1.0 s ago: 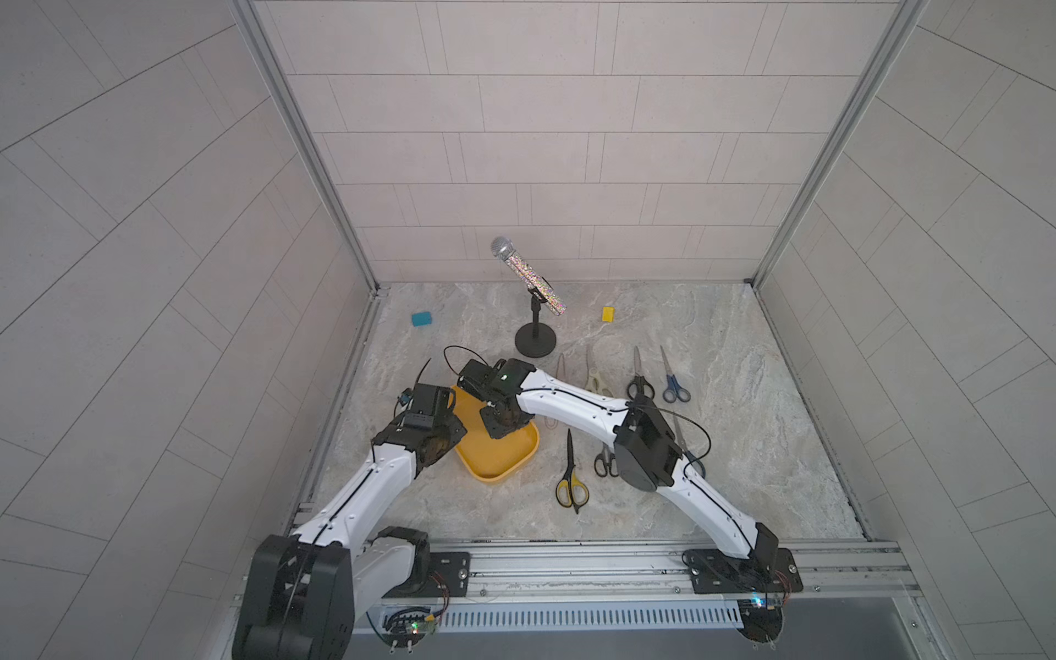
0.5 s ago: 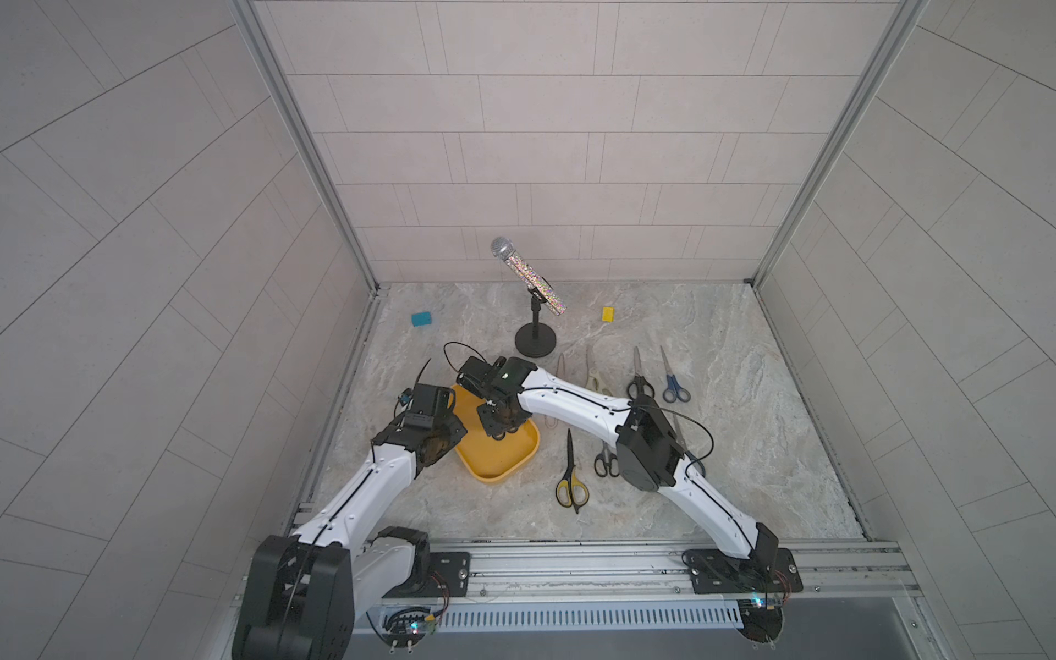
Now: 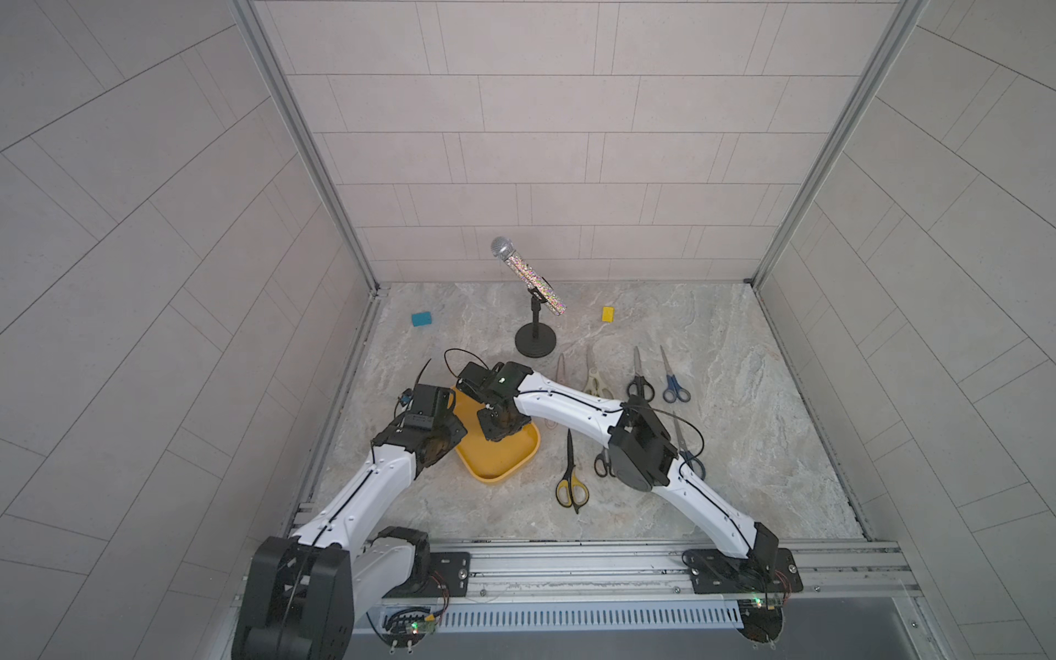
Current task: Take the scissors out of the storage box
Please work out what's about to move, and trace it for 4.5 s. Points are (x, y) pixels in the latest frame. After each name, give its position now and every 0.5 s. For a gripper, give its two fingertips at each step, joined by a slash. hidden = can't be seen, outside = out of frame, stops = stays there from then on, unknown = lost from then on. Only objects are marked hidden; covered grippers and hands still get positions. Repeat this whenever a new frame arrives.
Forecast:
yellow storage box: (492, 432) (488, 431) (455, 414) (431, 408) (431, 408) (437, 401) (447, 393) (446, 394) (442, 395) (434, 396)
small black scissors: hidden hidden (482, 381) hidden hidden (523, 403) stops
left gripper: (460, 434)/(454, 441) (457, 432)/(450, 439) (426, 421)/(419, 429) (404, 404)/(398, 414) (408, 399)/(401, 411) (414, 383)/(408, 393) (423, 373)/(429, 386) (421, 377)/(431, 396) (425, 382)/(442, 398) (412, 375)/(454, 375)
right gripper: (492, 437)/(505, 434) (490, 432)/(500, 429) (482, 396)/(490, 394) (518, 406)/(526, 404) (516, 416)/(526, 414) (518, 404)/(535, 403) (653, 377)/(673, 377) (696, 397)/(719, 397) (694, 380)/(734, 381) (686, 373)/(741, 376)

